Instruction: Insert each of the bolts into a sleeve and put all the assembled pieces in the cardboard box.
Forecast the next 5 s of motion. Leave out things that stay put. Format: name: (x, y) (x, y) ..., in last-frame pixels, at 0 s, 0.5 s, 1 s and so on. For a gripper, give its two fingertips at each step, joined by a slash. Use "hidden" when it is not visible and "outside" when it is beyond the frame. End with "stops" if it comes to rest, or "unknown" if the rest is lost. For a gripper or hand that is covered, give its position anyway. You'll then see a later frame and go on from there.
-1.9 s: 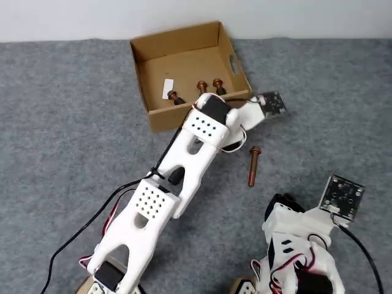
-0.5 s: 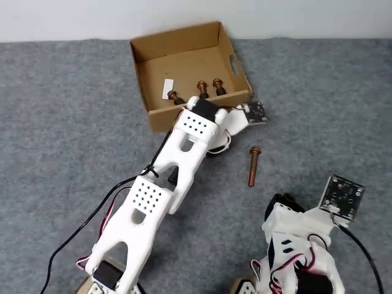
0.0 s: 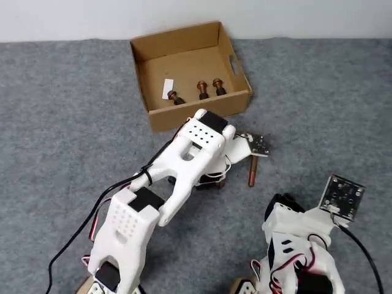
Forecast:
copper bolt: (205, 186) (205, 187) (204, 191) hidden hidden (201, 203) hidden (163, 185) (170, 183) (181, 185) (183, 193)
black sleeve: (287, 198) (287, 198) (287, 198) (287, 199) (287, 199) (281, 199) (262, 201) (232, 207) (206, 207) (199, 206) (196, 208)
left gripper: (199, 172)/(203, 188) (201, 173)/(208, 188) (205, 180)/(214, 194) (208, 191)/(214, 201) (204, 191)/(212, 200) (190, 191)/(199, 198) (167, 187)/(178, 191) (155, 173)/(169, 178) (159, 171)/(174, 176) (169, 171)/(184, 176) (173, 180)/(187, 186)
right gripper: (277, 195)/(292, 200) (277, 195)/(292, 200) (277, 195)/(292, 200) (277, 195)/(291, 200) (277, 196)/(291, 201) (271, 196)/(286, 201) (252, 200)/(267, 202) (222, 206)/(238, 204) (197, 209)/(211, 199) (189, 210)/(201, 195) (186, 212)/(196, 196)

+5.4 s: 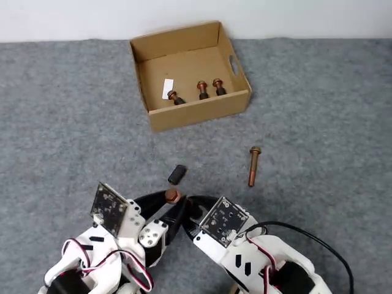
copper bolt: (181, 203) (191, 210) (208, 195) (229, 175) (217, 94) hidden hidden hidden hidden (194, 88) (194, 88)
black sleeve: (194, 209) (194, 213) (209, 198) (228, 178) (216, 97) hidden hidden hidden hidden hidden hidden
left gripper: (171, 192)/(186, 198) (173, 196)/(195, 213) (153, 177)/(177, 190) (98, 170)/(107, 172) (106, 173)/(113, 175) (108, 174)/(115, 176) stops
right gripper: (185, 216)/(194, 198) (187, 217)/(197, 198) (201, 197)/(216, 185) (219, 174)/(237, 170) (207, 93)/(225, 92) (200, 79)/(216, 78) (196, 82)/(209, 81) (186, 87)/(200, 85) (175, 102)/(194, 98) (168, 148)/(186, 143) (168, 160)/(184, 155)

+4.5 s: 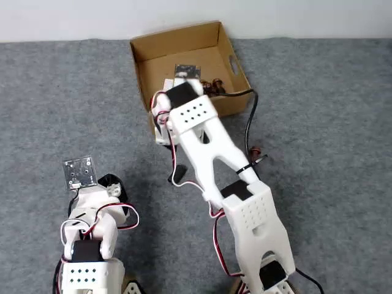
black sleeve: (177, 175) (176, 175) (175, 175) (178, 161) (218, 165) hidden hidden (326, 213) (330, 216) stops
left gripper: (108, 175)/(115, 178) (108, 175)/(115, 178) (108, 175)/(115, 178) (108, 175)/(115, 178) (108, 175)/(115, 178) (112, 175)/(118, 177) (124, 177)/(131, 179) (149, 175)/(159, 178) (182, 162)/(197, 166) (227, 152)/(246, 156) (237, 151)/(254, 155)
right gripper: (168, 148)/(186, 143) (168, 160)/(184, 155) (168, 173)/(182, 167) (171, 164)/(184, 159) (211, 165)/(225, 165) (264, 192)/(276, 197) (299, 209)/(311, 217) (314, 205)/(327, 216) (319, 207)/(331, 219) stops

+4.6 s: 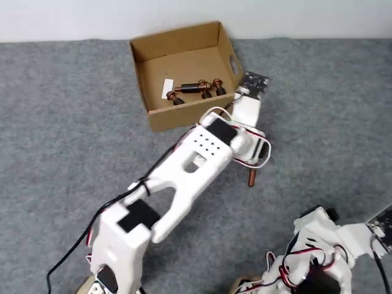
black sleeve: (330, 216) (329, 216) (329, 216) (328, 216) (328, 216) (321, 209) (282, 202) (240, 201) (202, 209) (193, 212) (193, 212)
copper bolt: (254, 166) (251, 163) (248, 159) (246, 157) hidden hidden (184, 147) (152, 157) (156, 164) (176, 176) (182, 182)
left gripper: (236, 149)/(256, 154) (238, 152)/(254, 156) (240, 154)/(252, 158) (241, 150)/(250, 154) (242, 121)/(251, 125) (219, 135)/(229, 139) (178, 146)/(188, 150) (147, 153)/(158, 156) (148, 160)/(161, 162) (169, 172)/(182, 175) (175, 177)/(187, 182)
right gripper: (318, 207)/(331, 220) (318, 207)/(330, 220) (318, 207)/(330, 220) (317, 207)/(329, 220) (316, 207)/(329, 219) (309, 202)/(323, 211) (271, 200)/(286, 204) (230, 202)/(246, 200) (193, 213)/(207, 202) (184, 216)/(197, 202) (184, 217)/(197, 202)

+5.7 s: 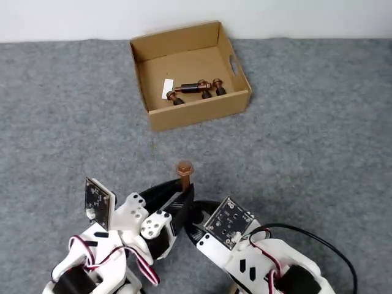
black sleeve: (194, 213) (193, 214) (193, 215) (194, 215) (217, 192) (240, 169) (246, 125) (223, 77) (204, 72) hidden hidden
copper bolt: (187, 184) (185, 200) (187, 211) (194, 213) (217, 190) (240, 166) (247, 122) (223, 73) (200, 78) (194, 91) hidden
left gripper: (181, 180)/(193, 184) (177, 195)/(191, 200) (174, 203)/(192, 212) (171, 202)/(195, 219) (152, 199)/(169, 211) (132, 196)/(143, 202) (121, 194)/(127, 197) (121, 196)/(127, 200) stops
right gripper: (185, 217)/(197, 203) (185, 219)/(196, 204) (186, 220)/(196, 203) (187, 219)/(199, 200) (208, 192)/(224, 181) (228, 166)/(248, 162) (234, 120)/(255, 120) (212, 73)/(230, 72) (191, 79)/(206, 76) (185, 97)/(199, 92) (178, 101)/(193, 95)

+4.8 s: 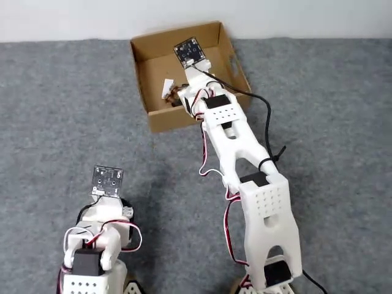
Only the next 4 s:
right gripper: (182, 99)/(196, 94) (171, 104)/(188, 96) (183, 103)/(200, 97) (240, 117)/(257, 117) (279, 155)/(292, 159) (274, 183)/(284, 185) (264, 195)/(273, 196) (259, 207)/(267, 208) (258, 213)/(266, 213)

